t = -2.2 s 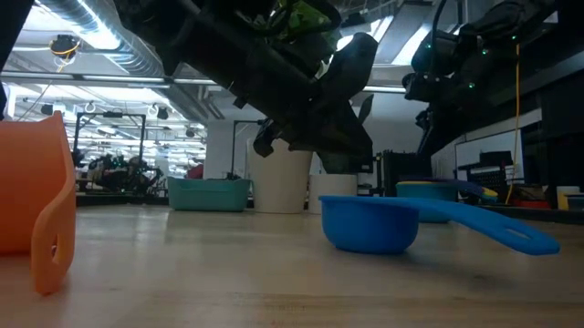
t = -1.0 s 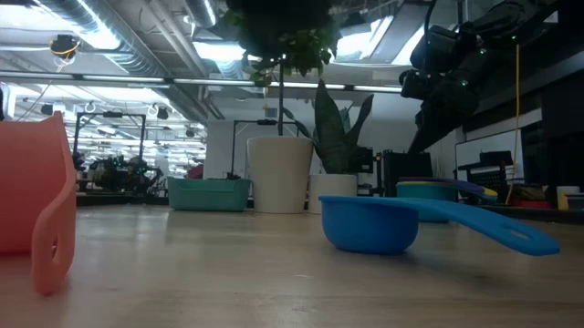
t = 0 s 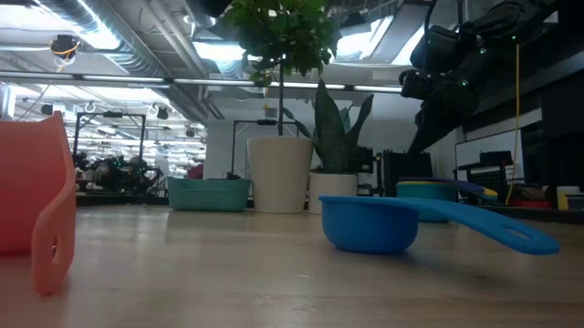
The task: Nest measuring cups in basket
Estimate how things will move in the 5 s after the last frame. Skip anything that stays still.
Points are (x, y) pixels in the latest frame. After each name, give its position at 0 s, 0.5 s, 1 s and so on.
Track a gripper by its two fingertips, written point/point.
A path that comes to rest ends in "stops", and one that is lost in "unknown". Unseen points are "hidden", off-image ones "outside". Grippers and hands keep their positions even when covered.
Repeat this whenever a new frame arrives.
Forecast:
orange measuring cup: (35, 196) (35, 196) (35, 196) (35, 196) (35, 196) (35, 196) (35, 196) (70, 182) (115, 164) (225, 124) (342, 96)
robot's left gripper: outside (218, 35)/(214, 9) (206, 42)/(187, 1) (133, 146)/(84, 123) (143, 142)/(89, 127) (152, 134)/(86, 123) (113, 175)/(47, 176) (111, 216)/(50, 224) (98, 218)/(94, 218) (284, 117)/(283, 117) (389, 99)/(389, 99)
robot's right gripper: (410, 163)/(409, 164) (410, 163)/(409, 164) (410, 162)/(409, 164) (410, 162)/(408, 164) (410, 162)/(408, 164) (410, 163)/(409, 164) (410, 163)/(409, 164) (410, 163)/(409, 164) (410, 163)/(409, 164) (400, 150)/(399, 153) (390, 117)/(388, 125)

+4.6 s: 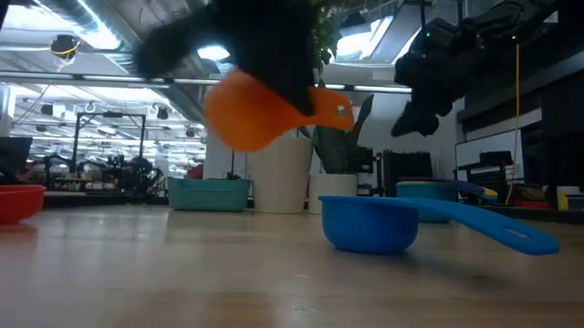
orange measuring cup: (267, 109) (361, 92) (405, 79) (418, 69) (425, 63) (428, 61) (428, 61) (428, 61) (435, 63) (422, 85) (415, 127)
robot's left gripper: (313, 109)/(313, 109) (410, 89)/(410, 89) (441, 68)/(441, 68) (462, 48)/(462, 48) (463, 47)/(463, 47) (465, 46)/(465, 46) (467, 43)/(467, 43) (467, 42)/(467, 42) (470, 39)/(468, 43) (470, 37)/(462, 50) (469, 39)/(461, 52)
robot's right gripper: (394, 139)/(393, 144) (392, 112)/(390, 121) (405, 98)/(400, 109) (406, 94)/(399, 104) (412, 88)/(404, 99) (406, 81)/(398, 92) (407, 82)/(399, 93) (414, 88)/(407, 100) (403, 89)/(402, 90) (396, 103)/(396, 103) (399, 142)/(399, 142)

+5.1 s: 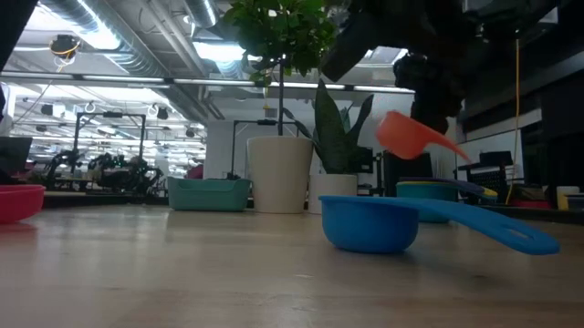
orange measuring cup: (414, 137) (427, 155) (433, 159) (435, 161) (436, 187) stops
robot's left gripper: (468, 40)/(460, 53) (461, 49)/(455, 61) (462, 49)/(456, 61) (462, 49)/(456, 61) (461, 49)/(456, 60) (426, 89)/(430, 92) (369, 142)/(375, 141) (335, 150)/(346, 145) (332, 148)/(345, 143) (324, 174)/(336, 171) (320, 191)/(333, 188)
robot's right gripper: (401, 148)/(401, 148) (417, 164)/(417, 164) (426, 170)/(426, 171) stops

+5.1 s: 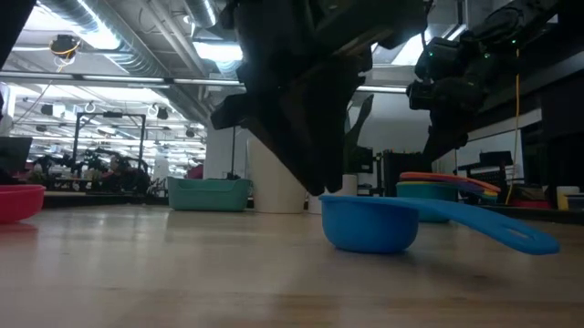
blue measuring cup: (411, 224) (389, 211) (373, 201) (379, 205) (383, 181) (399, 155) (393, 122) (391, 109) (390, 110) (390, 111) (415, 97)
robot's left gripper: (320, 191)/(332, 189) (322, 192)/(334, 191) (327, 232)/(338, 232) (342, 203)/(343, 203) (350, 164)/(351, 164) (374, 148)/(375, 148) (366, 115)/(366, 115) (363, 106)/(364, 106) (362, 105)/(364, 105) (362, 106)/(365, 106) (362, 107)/(372, 106)
robot's right gripper: (424, 167)/(424, 172) (424, 167)/(424, 172) (424, 167)/(423, 172) (423, 157)/(422, 166) (436, 146)/(432, 158) (450, 154)/(446, 166) (428, 146)/(424, 157) (418, 131)/(412, 143) (405, 137)/(405, 138) (405, 139)/(405, 139) (435, 126)/(434, 127)

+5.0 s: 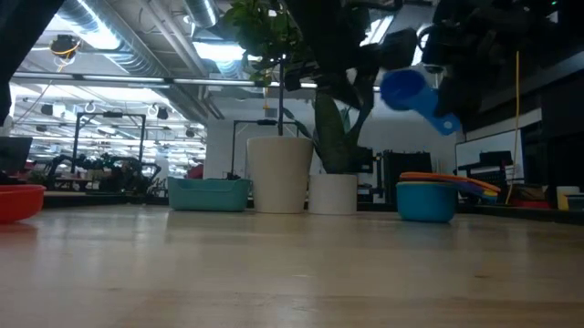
blue measuring cup: (415, 97) (443, 99) (442, 128) (441, 151) (439, 159) (439, 167) (439, 167) (439, 170) (437, 179) (435, 183) (435, 183)
robot's left gripper: (362, 107)/(372, 106) (369, 110)/(379, 108) (368, 110)/(379, 108) (369, 109)/(379, 108) (369, 109)/(379, 108) (369, 109)/(379, 108) (369, 109)/(379, 108) (369, 109)/(379, 108) (369, 109)/(379, 108) (370, 111)/(380, 110) (378, 130)/(388, 129)
robot's right gripper: (435, 126)/(434, 127) (475, 117)/(474, 118) (468, 142)/(468, 143) (467, 166)/(467, 168) (465, 166)/(465, 169) (463, 178)/(464, 184) (450, 161)/(451, 167) (454, 171)/(456, 176) (434, 162)/(436, 165) (446, 180)/(449, 182) (468, 205)/(471, 206)

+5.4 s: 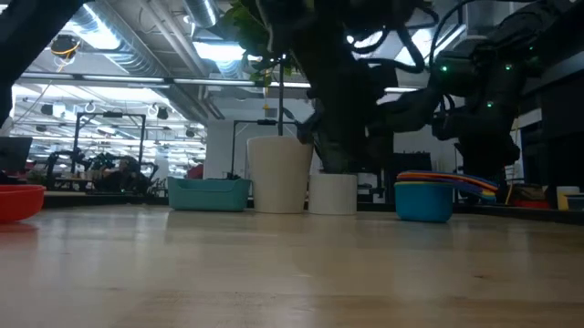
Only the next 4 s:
robot's left gripper: (383, 169)/(394, 169) (409, 191)/(420, 189) (417, 183)/(427, 180) (419, 178)/(429, 176) (351, 116)/(359, 114) (172, 57)/(173, 56) (66, 115)/(69, 114) (13, 166)/(18, 167) (10, 184)/(15, 184)
robot's right gripper: (466, 205)/(469, 206) (467, 205)/(470, 206) (461, 200)/(463, 203) (465, 199)/(467, 202) (463, 164)/(464, 168) (462, 152)/(463, 156) stops

